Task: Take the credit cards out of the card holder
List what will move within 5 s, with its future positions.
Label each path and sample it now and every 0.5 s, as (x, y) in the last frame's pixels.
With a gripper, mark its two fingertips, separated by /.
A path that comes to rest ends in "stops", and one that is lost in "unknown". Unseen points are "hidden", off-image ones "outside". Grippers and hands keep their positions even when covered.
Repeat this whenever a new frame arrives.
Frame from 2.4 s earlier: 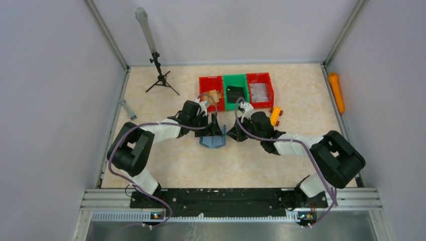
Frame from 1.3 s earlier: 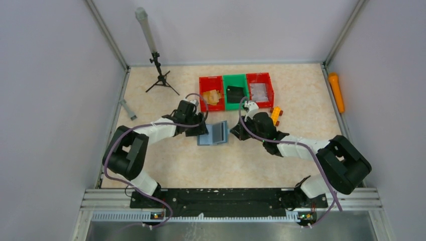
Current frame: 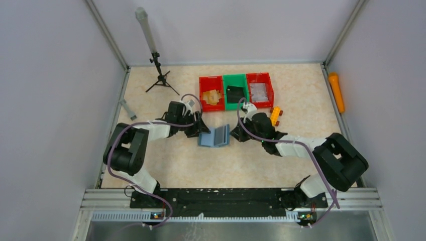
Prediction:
blue card holder: (214, 136) (215, 136) (214, 130) (214, 127) stops
robot's left gripper: (203, 135)/(210, 132) (208, 135)/(208, 135) (207, 129)/(207, 129) stops

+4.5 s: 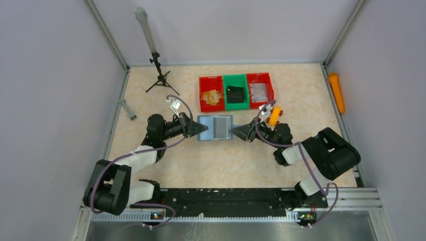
blue card holder: (215, 128) (215, 127) (217, 130) (221, 131) (224, 133) (223, 133) (223, 133) (223, 135) (221, 133) (219, 131) (220, 134)
black credit card: hidden hidden hidden hidden hidden hidden hidden (220, 132) (216, 131) (211, 130) (213, 134)
black credit card: hidden hidden (226, 130) (228, 132) (229, 135) (230, 137) (229, 136) (229, 138) (228, 136) (226, 132) (228, 136)
robot's left gripper: (208, 127)/(208, 127) (208, 127)/(208, 127) (211, 129)/(211, 129) (216, 131)/(216, 131) (222, 132)/(222, 132) (219, 135)/(225, 136) (214, 130)/(224, 134) (215, 134)/(225, 138) (215, 131)/(217, 132) (211, 129)/(212, 130) (213, 134)/(213, 134)
robot's right gripper: (231, 130)/(232, 129) (229, 132)/(233, 130) (223, 136)/(229, 132) (220, 139)/(228, 135) (221, 141)/(229, 137) (222, 139)/(225, 138) (222, 137)/(225, 136) (221, 139)/(225, 138) (221, 139)/(225, 137) (225, 134)/(233, 132) (229, 128)/(233, 127)

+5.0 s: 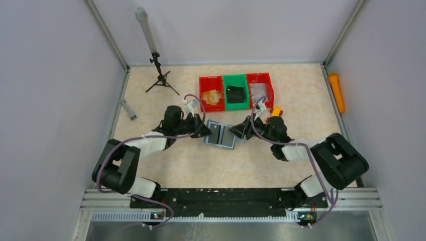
blue card holder: (220, 134) (224, 132) (223, 132) (223, 132) (223, 132) (223, 133) (222, 133) (217, 131) (208, 127) (205, 127) (203, 127)
black credit card: (214, 134) (217, 132) (218, 132) (218, 132) (219, 132) (219, 133) (220, 133) (223, 132) (230, 129) (234, 116) (237, 103)
black credit card: (228, 136) (232, 134) (232, 135) (232, 135) (232, 135) (232, 137) (232, 137) (226, 134) (216, 128) (212, 128) (210, 129)
robot's left gripper: (213, 133)/(214, 133) (217, 132)/(217, 132) (218, 131)/(219, 131) (219, 132)/(219, 132) (219, 131)/(219, 132) (218, 132)/(218, 132) (218, 132)/(218, 132) (216, 131)/(216, 131) (203, 126)/(203, 126) (198, 128)/(199, 128) (198, 127)/(199, 127)
robot's right gripper: (228, 129)/(232, 128) (223, 133)/(225, 132) (223, 131)/(224, 130) (225, 131)/(225, 131) (225, 131)/(225, 131) (225, 132)/(225, 131) (225, 132)/(225, 132) (226, 131)/(226, 131) (236, 128)/(236, 128) (248, 114)/(248, 114) (246, 94)/(246, 94)

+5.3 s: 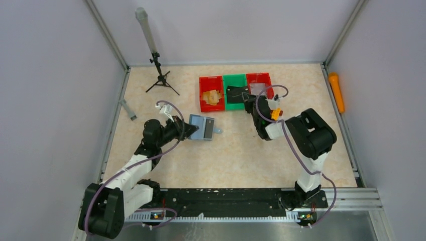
blue card holder: (202, 128) (202, 128) (202, 128) (203, 128) (203, 127) (205, 127) (210, 127) stops
black credit card: (209, 129) (209, 129) (210, 130) (210, 129) (211, 128) (213, 127) (218, 128) (222, 127) stops
robot's left gripper: (198, 127)/(198, 127) (197, 127)/(198, 127) (198, 127)/(198, 127) (198, 127)/(199, 127) (199, 127)/(200, 127) (200, 126)/(200, 126) (204, 126)/(204, 126) (207, 126)/(207, 127) (207, 127)/(208, 127) (203, 127)/(203, 127) (207, 130)/(208, 131)
robot's right gripper: (243, 93)/(243, 93) (237, 89)/(237, 89) (235, 84)/(235, 91) (229, 90)/(240, 99) (228, 115)/(243, 115) (230, 121)/(244, 118) (227, 132)/(238, 125) (223, 134)/(231, 127) (223, 134)/(230, 127) (222, 136)/(228, 130) (222, 136)/(226, 131)

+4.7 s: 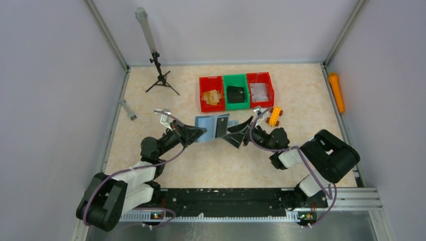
robot's left gripper: (206, 129)/(206, 129) (206, 130)/(206, 130) (208, 133)/(208, 133) (207, 127)/(207, 128) (199, 123)/(205, 124) (201, 124)/(205, 125) (214, 132)/(217, 132) (214, 129)/(217, 130) (216, 129)/(217, 129) stops
robot's right gripper: (222, 136)/(227, 129) (222, 136)/(226, 131) (222, 138)/(224, 134) (225, 137)/(225, 137) (226, 134)/(226, 134) (228, 134)/(228, 134) (223, 137)/(223, 137) stops

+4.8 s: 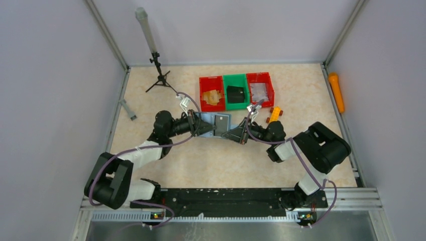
blue card holder: (214, 125) (213, 127) (215, 130) (216, 131) (216, 131) (216, 130) (216, 130) (218, 130) (222, 128) (226, 126) (232, 121)
black credit card: (222, 125) (221, 127) (221, 130) (221, 131) (221, 131) (222, 130) (219, 130) (219, 130) (215, 128) (210, 125) (207, 123)
robot's left gripper: (216, 127)/(216, 127) (218, 129)/(218, 129) (218, 132)/(218, 132) (218, 133)/(218, 133) (216, 131)/(216, 131) (216, 130)/(216, 130) (213, 129)/(213, 129) (214, 130)/(215, 131) (218, 133)/(218, 133) (211, 128)/(211, 128) (206, 126)/(206, 126)
robot's right gripper: (222, 135)/(222, 135) (222, 137)/(222, 137) (223, 139)/(223, 138) (225, 137)/(225, 137) (225, 137)/(225, 137) (225, 137)/(225, 136) (225, 137)/(225, 136) (226, 137)/(226, 136) (226, 137)/(226, 137) (229, 134)/(229, 134) (239, 130)/(239, 130)

